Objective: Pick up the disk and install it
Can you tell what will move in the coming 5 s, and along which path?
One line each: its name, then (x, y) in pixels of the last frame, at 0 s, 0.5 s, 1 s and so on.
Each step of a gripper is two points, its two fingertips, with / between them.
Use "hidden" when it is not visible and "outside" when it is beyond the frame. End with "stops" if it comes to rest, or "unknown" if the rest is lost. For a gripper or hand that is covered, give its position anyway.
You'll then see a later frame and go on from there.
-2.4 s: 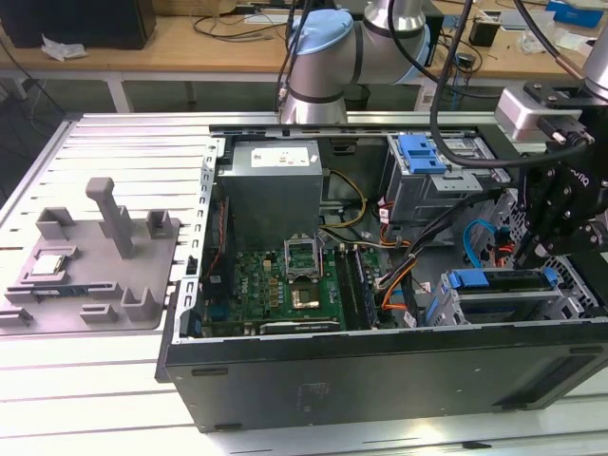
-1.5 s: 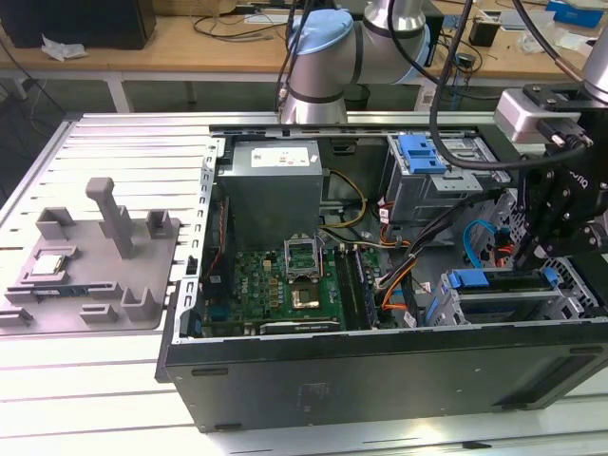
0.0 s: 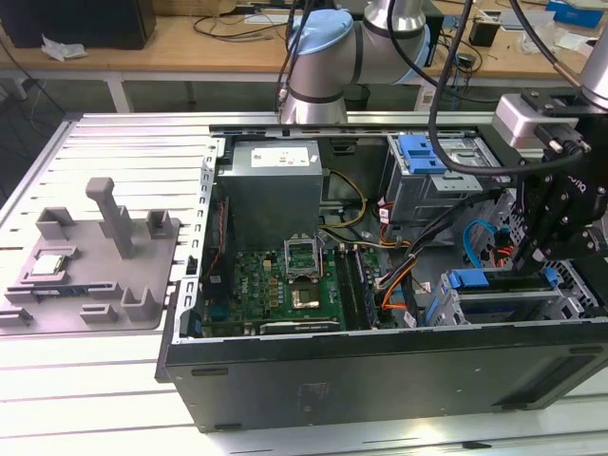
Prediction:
gripper: (522, 263)/(525, 267) (521, 264)/(524, 269) (519, 266)/(522, 271) (519, 267)/(522, 271) (519, 267)/(522, 272) (519, 267)/(522, 272) (518, 266)/(522, 273) (518, 259)/(527, 274) (524, 252)/(533, 266) (529, 245)/(539, 259) (529, 232)/(539, 246)

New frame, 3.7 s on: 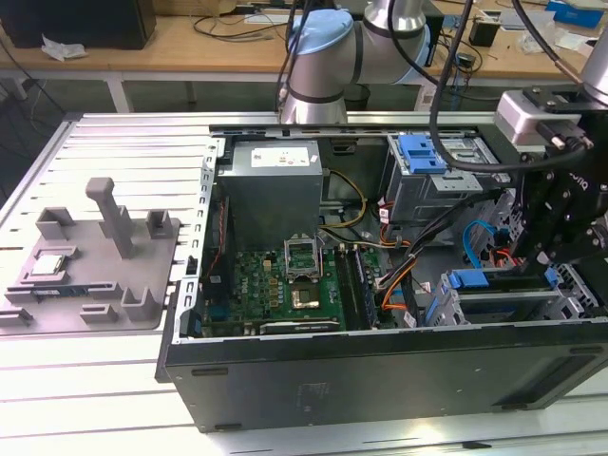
gripper: (520, 257)/(529, 271) (526, 249)/(535, 264) (530, 242)/(540, 257) (529, 226)/(539, 240) (528, 225)/(538, 239) (528, 225)/(538, 239) (528, 225)/(538, 239) (526, 222)/(536, 235) (519, 221)/(530, 233) (510, 216)/(521, 226) (510, 216)/(521, 226)

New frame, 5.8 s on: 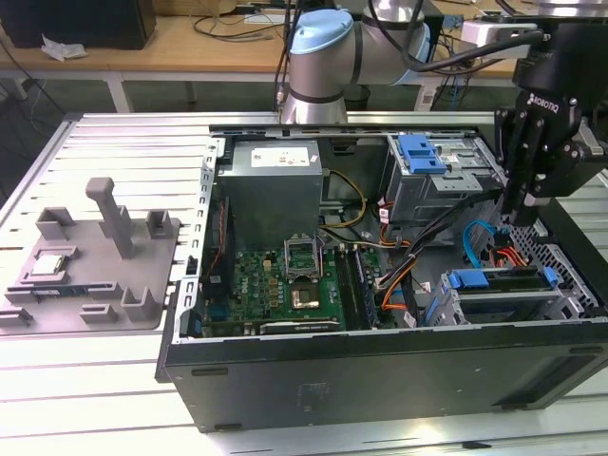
gripper: (510, 216)/(520, 226) (509, 214)/(519, 225) (507, 216)/(517, 227) (505, 223)/(515, 233) (504, 227)/(514, 237) (502, 229)/(512, 240) (501, 234)/(511, 245) (501, 235)/(511, 246) (500, 234)/(510, 245) (499, 235)/(509, 247) (502, 240)/(508, 247)

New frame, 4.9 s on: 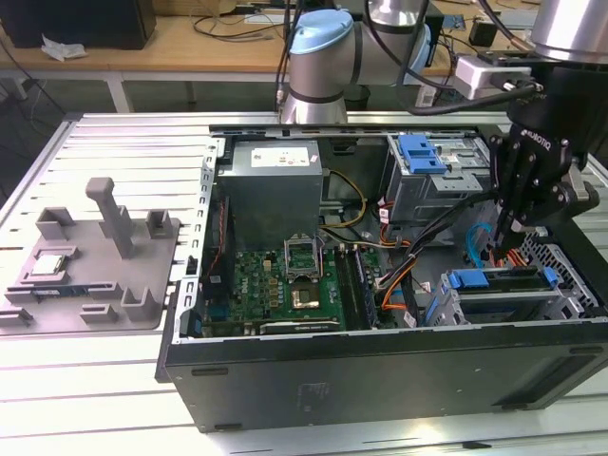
gripper: (501, 239)/(509, 248) (503, 242)/(506, 245) (502, 241)/(505, 245) (502, 241)/(505, 245) (502, 241)/(505, 245) (505, 242)/(508, 246) (508, 245)/(511, 248) (511, 249)/(514, 253) stops

